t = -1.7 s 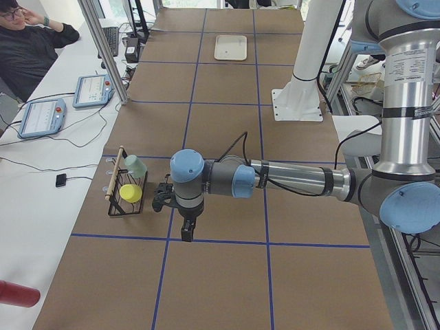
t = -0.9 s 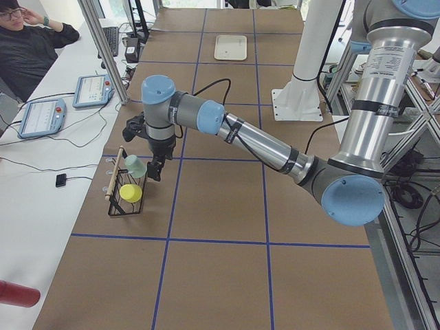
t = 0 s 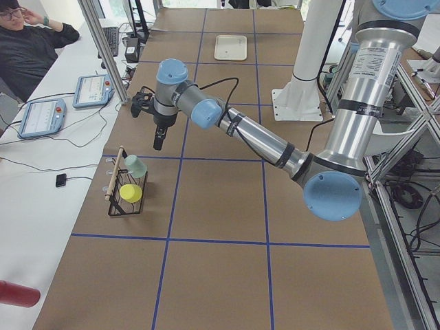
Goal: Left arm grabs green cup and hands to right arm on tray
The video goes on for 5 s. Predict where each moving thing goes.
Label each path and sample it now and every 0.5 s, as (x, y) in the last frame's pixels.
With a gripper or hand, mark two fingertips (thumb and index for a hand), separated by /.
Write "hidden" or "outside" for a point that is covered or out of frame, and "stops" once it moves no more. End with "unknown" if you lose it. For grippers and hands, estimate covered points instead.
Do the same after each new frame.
hand on the right: (25, 20)/(21, 10) (25, 20)/(21, 10) (25, 20)/(21, 10) (25, 20)/(21, 10) (25, 20)/(21, 10) (25, 20)/(21, 10) (25, 20)/(21, 10) (25, 19)/(21, 10) (27, 12)/(21, 4) (32, 15)/(26, 10) (40, 32)/(36, 31)
robot's left gripper: (158, 149)/(163, 130) (154, 151)/(156, 133) (144, 155)/(144, 137) (144, 156)/(144, 140) (142, 160)/(142, 144) (140, 163)/(140, 148) (137, 166)/(138, 151) (135, 169)/(136, 154) (134, 170)/(135, 155) stops
robot's right gripper: (223, 7)/(222, 3) (212, 9)/(211, 4) (194, 12)/(194, 6) (184, 17)/(184, 12) (179, 25)/(180, 19) (177, 27)/(179, 22) stops

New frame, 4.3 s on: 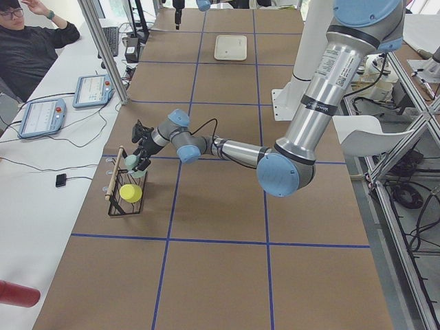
pale green cup: (135, 166) (135, 166) (134, 166) (134, 165) (130, 159) (127, 153) (122, 148) (118, 142) (122, 127) (127, 111) hidden
reacher stick with green handle: hidden hidden hidden (32, 47) (35, 48) (38, 49) (39, 48) stops
hand on the left: outside outside outside (59, 64)/(67, 69) (54, 61)/(61, 67) (52, 58)/(58, 65) (54, 57)/(59, 63) stops
hand on the right: (28, 8)/(21, 1) (37, 25)/(32, 22) (45, 42)/(42, 43) (53, 56)/(51, 61) (55, 55)/(56, 61) (57, 54)/(58, 60) (57, 52)/(56, 57) (58, 50)/(55, 55) (59, 49)/(55, 52) (60, 49)/(56, 50) (60, 49)/(61, 57)
robot's left gripper: (134, 170)/(135, 156) (133, 172)/(135, 157) (133, 171)/(133, 160) (131, 170)/(132, 160) (129, 165)/(130, 154) (127, 156)/(129, 145) (121, 154)/(124, 143) (115, 148)/(118, 136) (116, 138)/(117, 125) (129, 115)/(127, 100) (146, 87)/(140, 72)
robot's right gripper: (178, 30)/(179, 24) (178, 30)/(179, 25) (178, 30)/(179, 25) (178, 30)/(179, 25) (178, 31)/(180, 25) (178, 31)/(180, 25) (178, 30)/(179, 25) (176, 31)/(177, 26) (171, 34)/(175, 32) (170, 33)/(175, 34) (172, 28)/(178, 32)

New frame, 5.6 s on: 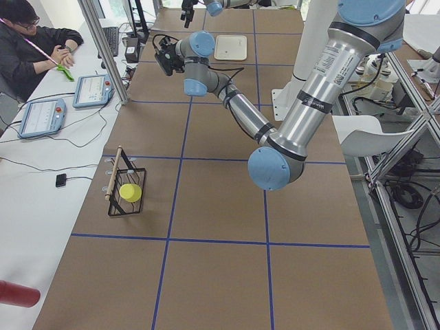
pale green cup: hidden hidden (188, 38) (193, 37) (199, 36) (204, 35) (206, 34) stops
reacher stick with green handle: (40, 51) (40, 51) (40, 51) (40, 52) (38, 52) (36, 49) (31, 41) (27, 32) (32, 20) (42, 13) (46, 18)
hand on the left: (56, 60)/(60, 65) (55, 61)/(60, 65) (55, 61)/(59, 65) (54, 61)/(59, 65) (53, 62)/(58, 65) (50, 58)/(55, 60) (42, 47)/(49, 48) (34, 37)/(43, 36) (38, 35)/(46, 32) (49, 41)/(56, 41) (56, 53)/(62, 55)
hand on the right: (60, 49)/(67, 65) (60, 51)/(67, 66) (60, 53)/(67, 66) (61, 55)/(66, 66) (61, 58)/(64, 67) (58, 54)/(59, 60) (50, 42)/(49, 44) (42, 29)/(39, 27) (37, 23)/(32, 19) (35, 23)/(30, 21) (37, 24)/(33, 26)
robot's left gripper: (170, 66)/(162, 52) (183, 54)/(173, 42) (192, 47)/(181, 38) (198, 45)/(186, 37) (205, 44)/(193, 37) (211, 41)/(199, 34) (213, 39)/(202, 33) (213, 39)/(202, 33) (213, 39)/(202, 33) (213, 40)/(202, 34) (216, 42)/(201, 33)
robot's right gripper: (183, 21)/(186, 28) (193, 19)/(194, 29) (201, 19)/(200, 31) (208, 22)/(206, 35) (208, 25)/(206, 36) (207, 26)/(206, 37) (207, 29)/(206, 37) (209, 31)/(207, 38) (209, 33)/(208, 38) stops

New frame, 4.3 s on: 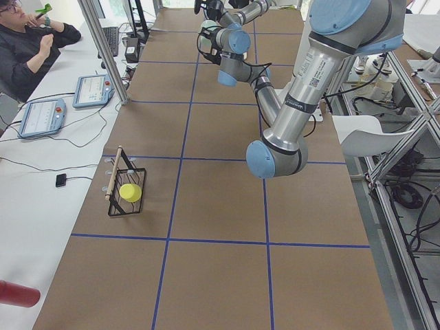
pale green cup: (208, 32) (208, 32) (208, 32) (195, 31) (183, 30) (175, 30) hidden hidden hidden hidden (228, 39)
reacher stick with green handle: (40, 12) (44, 16) (48, 20) (48, 32) (44, 39) (40, 39) (39, 39) (39, 39) (39, 39) (40, 41) (41, 43)
hand on the left: (45, 36)/(53, 34) (53, 48)/(60, 49) (60, 59)/(66, 64) (63, 63)/(68, 68) stops
hand on the right: (34, 22)/(30, 19) (36, 24)/(32, 24) (37, 25)/(34, 29) stops
robot's left gripper: (213, 40)/(202, 33) (214, 41)/(202, 34) (216, 43)/(200, 34) (215, 45)/(200, 34) (213, 50)/(201, 34) (204, 60)/(198, 41) (190, 70)/(187, 50) (178, 82)/(178, 64) (172, 99)/(173, 83) (173, 116)/(174, 100) (175, 123)/(176, 108)
robot's right gripper: (209, 34)/(208, 37) (208, 35)/(208, 36) (208, 36)/(208, 36) (198, 34)/(197, 34) (179, 29)/(179, 29) (175, 27)/(175, 27) (180, 25)/(180, 25) (192, 23)/(192, 23) (209, 24)/(209, 23) (220, 30)/(220, 30) (227, 34)/(226, 34)

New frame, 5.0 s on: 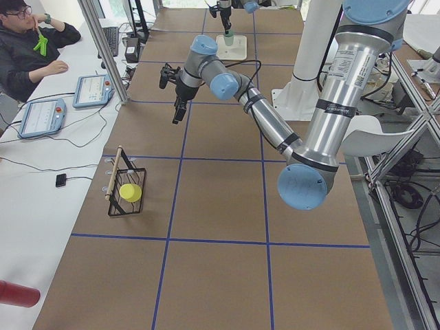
reacher stick with green handle: (41, 43) (44, 41) (48, 40) (50, 39) (47, 37) (43, 35) (41, 34) (41, 35) (41, 35) (40, 35) (38, 33)
robot's left gripper: (175, 123)/(176, 108) (175, 124)/(177, 109) (175, 125)/(177, 109) (175, 126)/(177, 111) (172, 138)/(176, 122) (179, 181)/(185, 161) (192, 233)/(200, 208) (199, 260)/(205, 233) (196, 261)/(201, 233) (196, 256)/(201, 229) (197, 254)/(201, 228)
robot's right gripper: (227, 34)/(226, 34) (226, 37)/(226, 37) (227, 39)/(226, 38) (228, 38)/(224, 34) (224, 26)/(220, 23) (218, 18)/(215, 14) (214, 8)/(212, 3) (217, 2)/outside (223, 6)/(222, 0) stops

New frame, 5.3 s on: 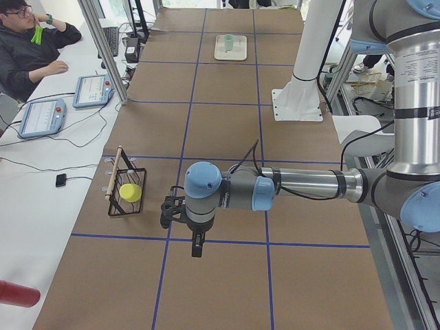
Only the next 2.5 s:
robot's left gripper: (197, 252)/(201, 225) (197, 247)/(201, 222) (198, 241)/(202, 216) stops

